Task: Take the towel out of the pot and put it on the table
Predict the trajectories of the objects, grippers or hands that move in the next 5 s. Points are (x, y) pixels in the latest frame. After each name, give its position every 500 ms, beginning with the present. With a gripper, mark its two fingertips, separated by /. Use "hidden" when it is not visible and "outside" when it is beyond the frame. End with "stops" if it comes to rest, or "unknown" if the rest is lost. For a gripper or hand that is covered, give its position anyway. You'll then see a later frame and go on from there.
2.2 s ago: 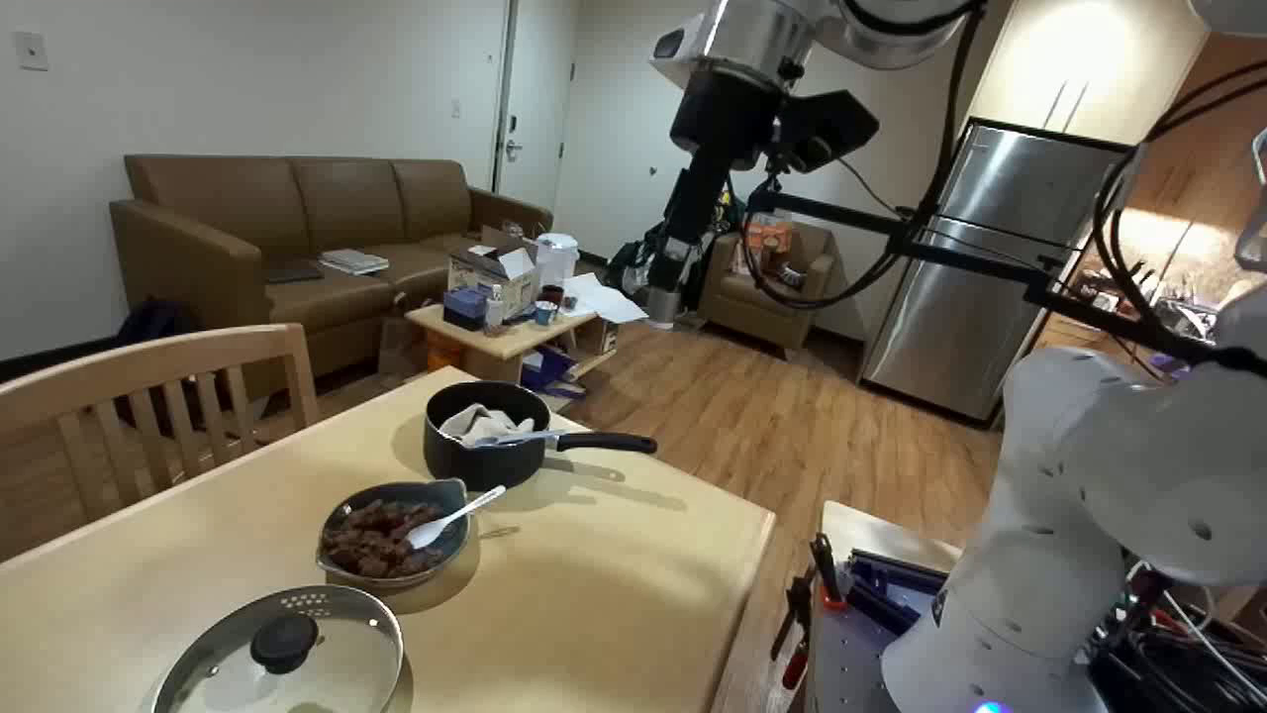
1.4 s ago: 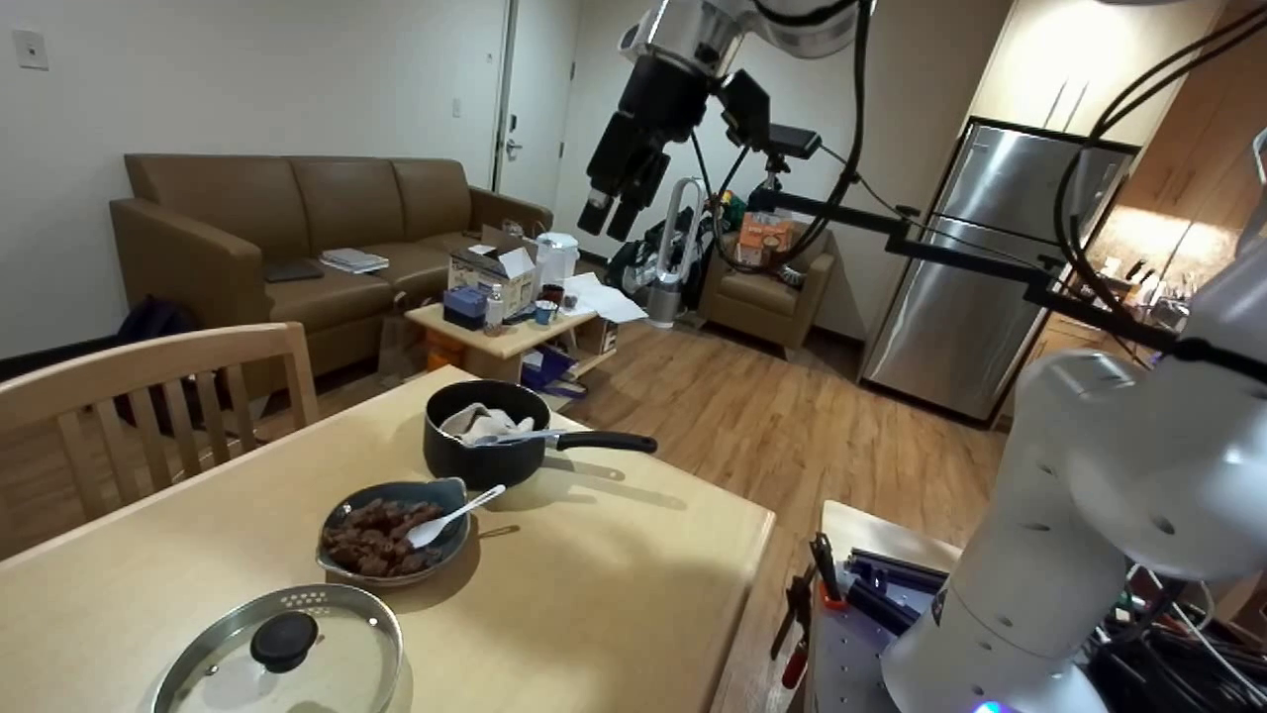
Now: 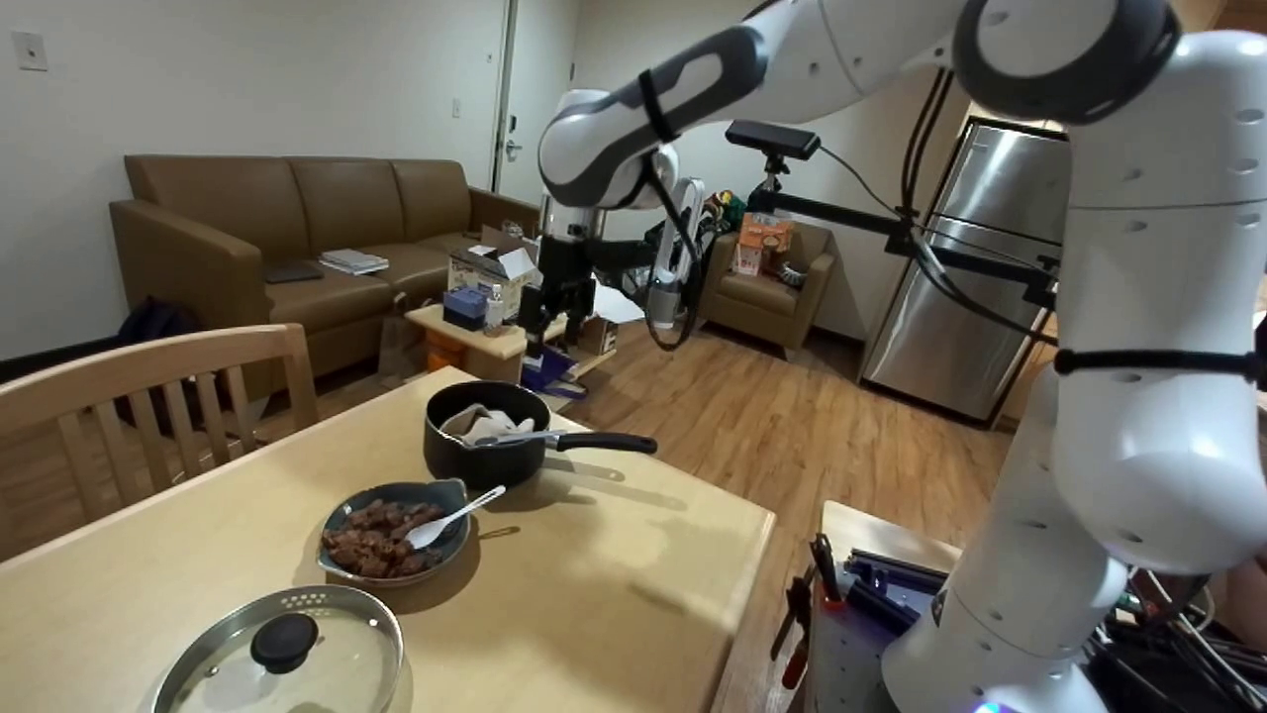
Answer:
beige towel: (485, 428) (485, 428) (485, 428) (485, 428) (485, 428) (485, 429) (487, 421) (488, 410) (482, 388) (503, 362) (566, 395)
gripper: (571, 344)/(536, 356) (555, 361)/(522, 376) (529, 380)/(496, 398) (524, 394)/(494, 414) (501, 414)/(478, 434) (504, 437)/(493, 447) (502, 418)/(499, 420) (490, 383)/(487, 385) (469, 347)/(466, 349) (501, 312)/(498, 314) (569, 336)/(567, 339)

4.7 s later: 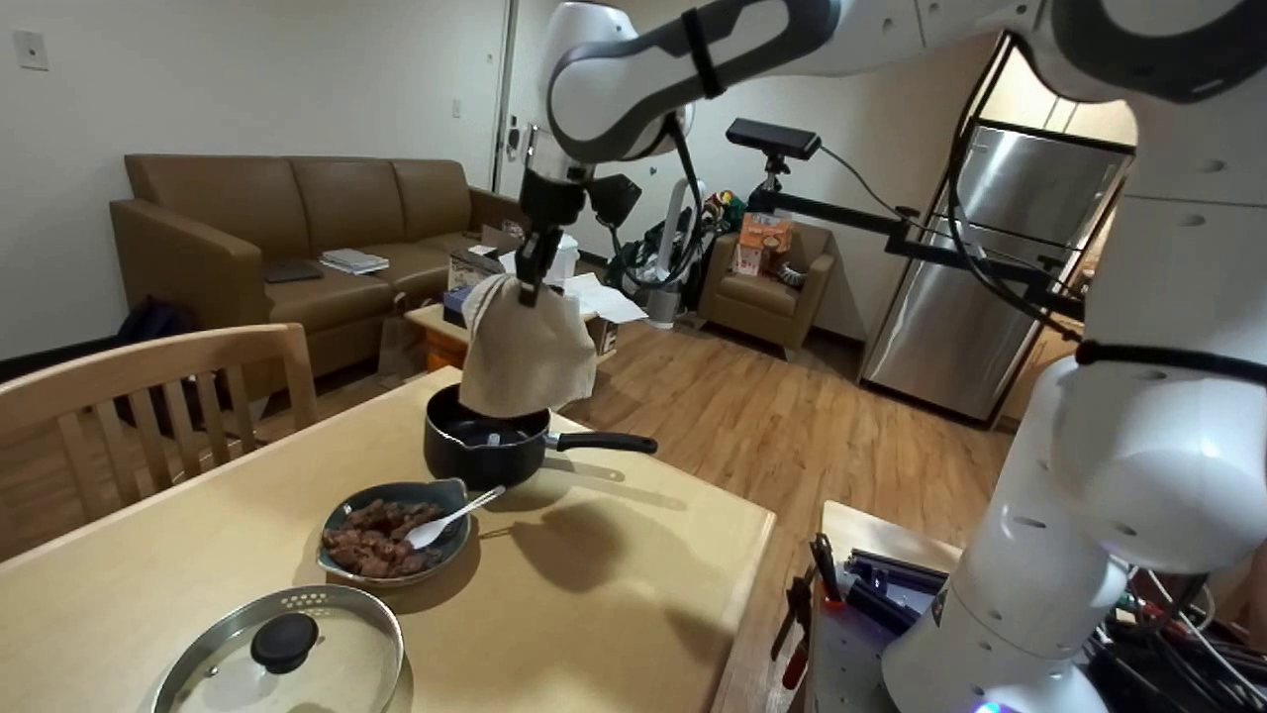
beige towel: (527, 349) (601, 436) (635, 472) (636, 473) (620, 478) (588, 529) (605, 575) (624, 595) (638, 601) (646, 629) (647, 636)
gripper: (531, 301)/(529, 304) (597, 382)/(596, 385) (632, 420)/(631, 423) (628, 416)/(627, 419) (613, 421)/(613, 424) (587, 486)/(587, 489) (604, 527)/(604, 530) (633, 547)/(633, 550) (652, 548)/(652, 552) (627, 516)/(624, 531) (618, 497)/(618, 521)

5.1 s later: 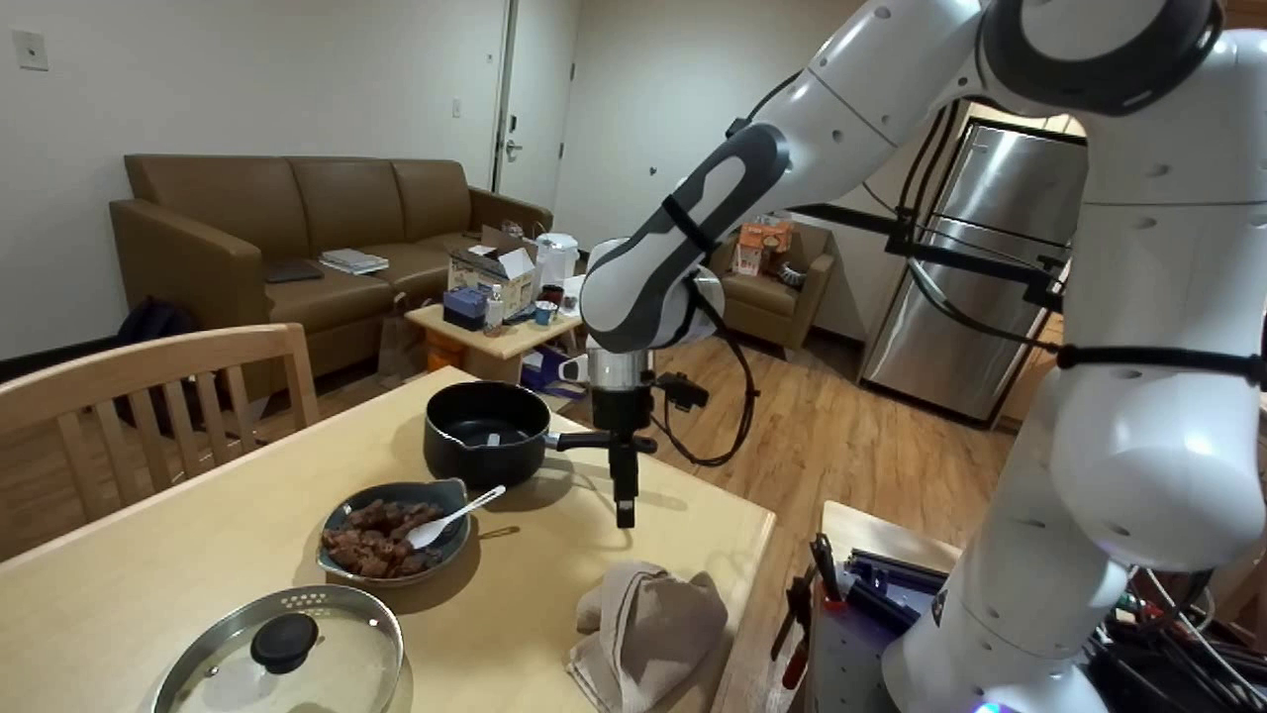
gripper: (623, 502)/(626, 526) (629, 508)/(637, 532) (648, 510)/(669, 536) (631, 506)/(656, 541) (620, 500)/(649, 536) (595, 541)/(635, 579) (605, 559)/(647, 595) (602, 551)/(644, 592) (630, 574)/(675, 615) (639, 583)/(667, 610) (646, 588)/(651, 594)

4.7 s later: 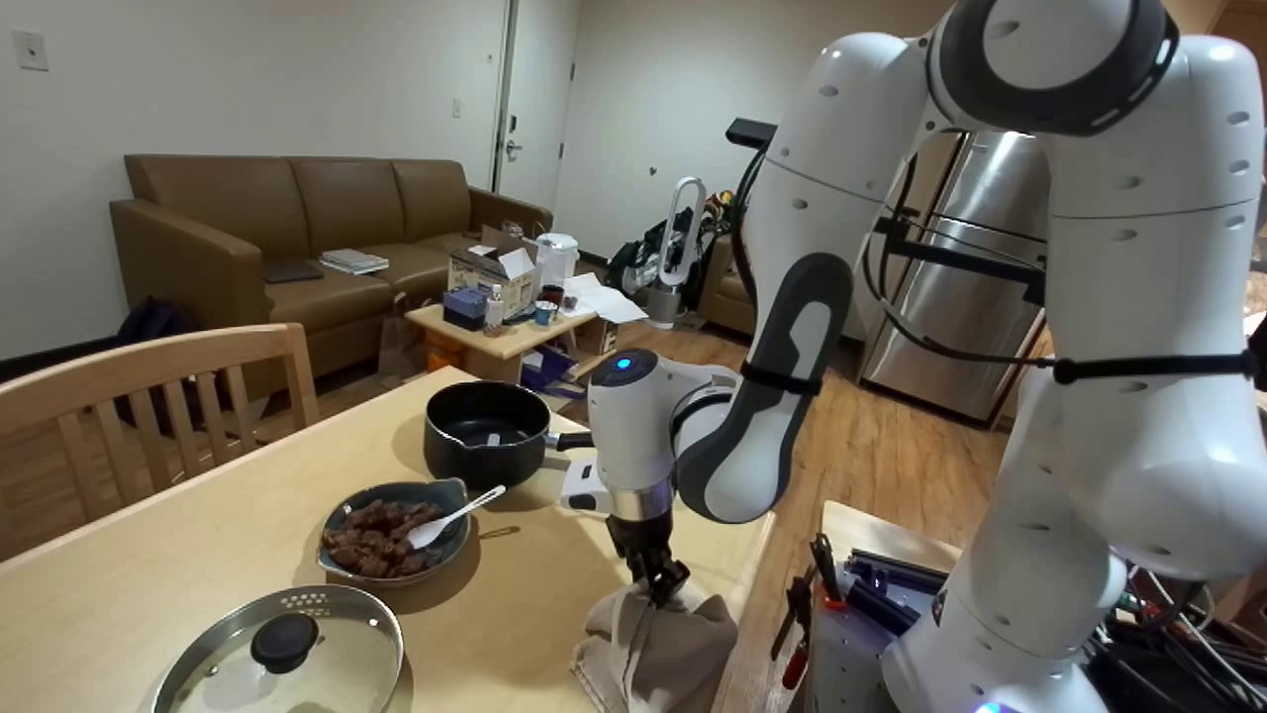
beige towel: (653, 646) (653, 640) (653, 614) (653, 560) (652, 540) (652, 525) (653, 481) (630, 454) (581, 476) (531, 498) (525, 534)
gripper: (642, 585)/(659, 603) (644, 579)/(647, 582) (650, 528)/(652, 531) (660, 457)/(661, 460) (684, 438)/(684, 441) (690, 440)/(689, 443) (684, 399)/(683, 402) (681, 353)/(680, 356) (669, 337)/(668, 340) (586, 365)/(587, 369) (548, 423)/(550, 427)

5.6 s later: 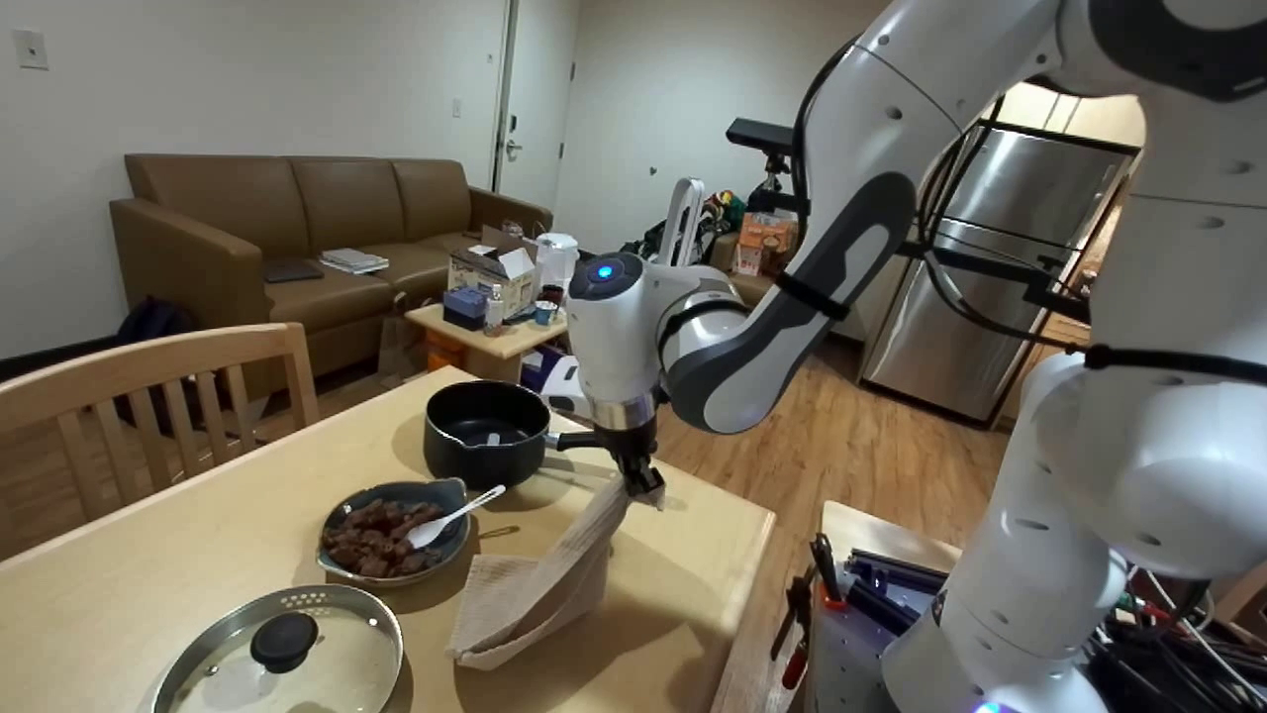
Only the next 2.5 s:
beige towel: (542, 586) (571, 593) (599, 599) (628, 609) (630, 621) (630, 622)
gripper: (633, 486)/(635, 490) (697, 503)/(699, 507) (739, 542)/(741, 546) (740, 548)/(746, 560) (717, 530)/(731, 563) (618, 487)/(650, 529)

